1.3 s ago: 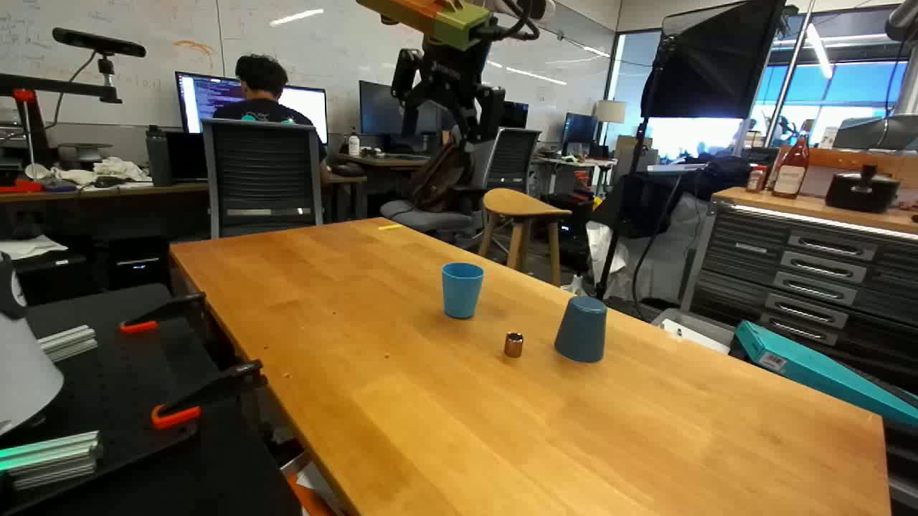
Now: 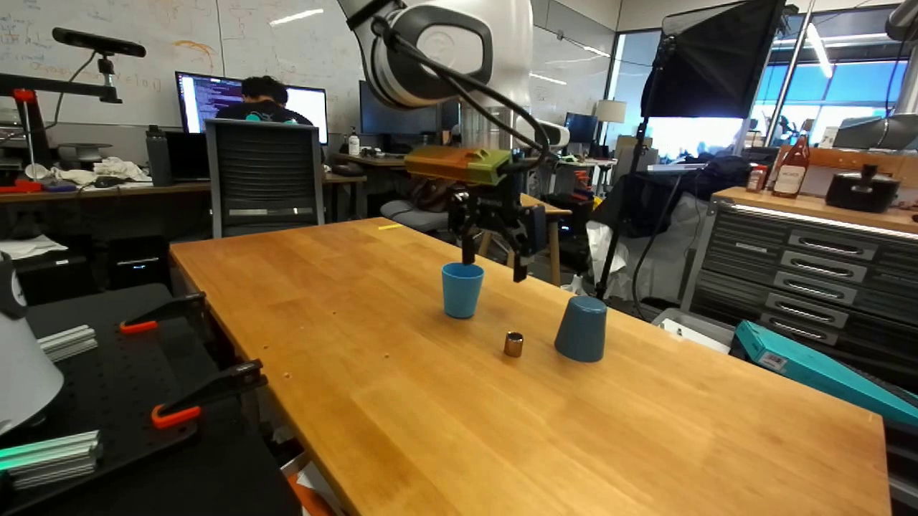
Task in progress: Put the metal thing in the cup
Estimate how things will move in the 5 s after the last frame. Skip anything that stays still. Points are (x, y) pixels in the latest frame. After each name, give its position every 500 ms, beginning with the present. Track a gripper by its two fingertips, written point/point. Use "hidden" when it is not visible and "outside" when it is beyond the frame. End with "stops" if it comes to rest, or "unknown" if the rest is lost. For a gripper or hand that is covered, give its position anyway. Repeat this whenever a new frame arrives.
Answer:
small metal cylinder: (514, 344) (514, 344) (514, 344) (514, 344) (511, 343) (506, 322) (495, 270) (479, 251) (465, 264) hidden hidden
gripper: (518, 282)/(470, 267) (528, 326)/(485, 307) (545, 351)/(503, 329) (537, 364)/(498, 341) (520, 356)/(504, 346) (514, 342)/(501, 334) (503, 278)/(489, 272) (493, 256)/(480, 251) (472, 271)/(459, 266) (472, 293)/(459, 288) (476, 292)/(461, 285)

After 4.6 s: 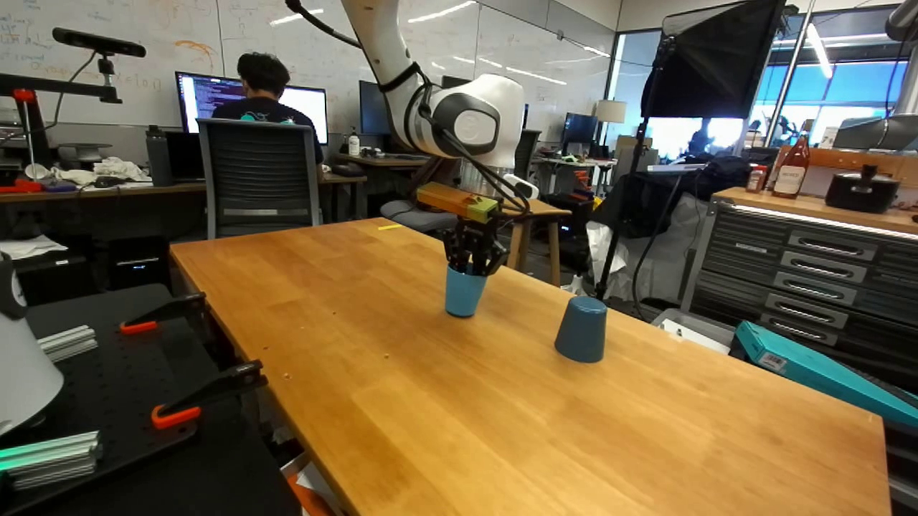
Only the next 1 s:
gripper: (473, 294)/(460, 288) (474, 290)/(464, 286) (480, 260)/(477, 259)

